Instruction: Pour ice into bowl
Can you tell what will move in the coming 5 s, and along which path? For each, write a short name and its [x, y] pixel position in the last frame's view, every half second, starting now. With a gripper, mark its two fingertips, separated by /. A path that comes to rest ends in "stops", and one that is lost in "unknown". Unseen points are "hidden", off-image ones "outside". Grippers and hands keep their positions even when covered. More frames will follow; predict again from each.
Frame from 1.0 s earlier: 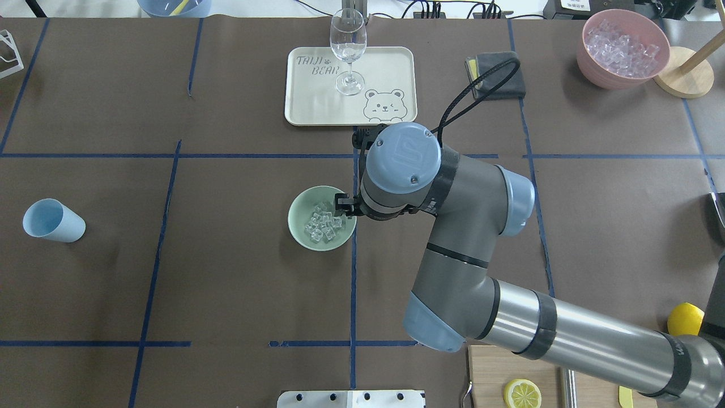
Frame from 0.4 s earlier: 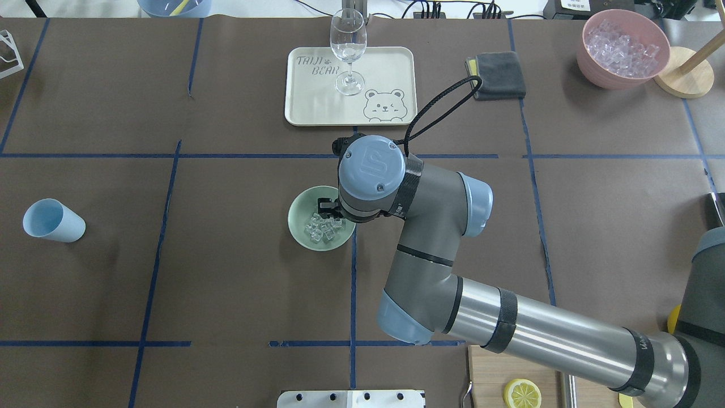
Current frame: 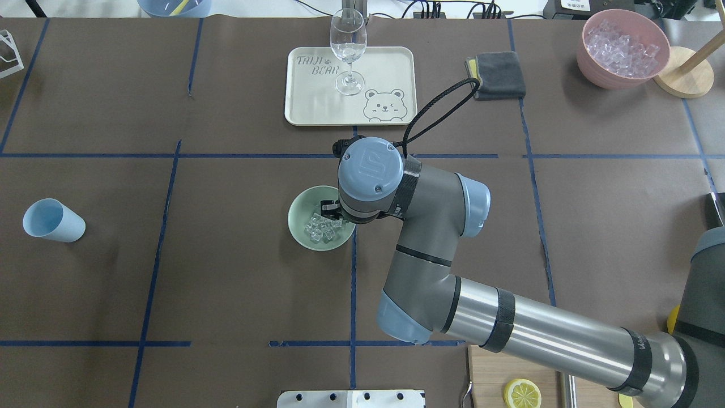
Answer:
green bowl with ice: [322, 219] [320, 217] [327, 194] [390, 169] [467, 169] [526, 186] [585, 204] [623, 216] stops
robot's right gripper: [346, 218]/[364, 217] [353, 218]/[355, 217] [354, 196]/[356, 196] [420, 159]/[422, 159] [518, 166]/[520, 166] [611, 188]/[612, 187] [640, 204]/[642, 203] [648, 212]/[649, 212] [649, 213]/[655, 212] [671, 186]/[707, 182] outside

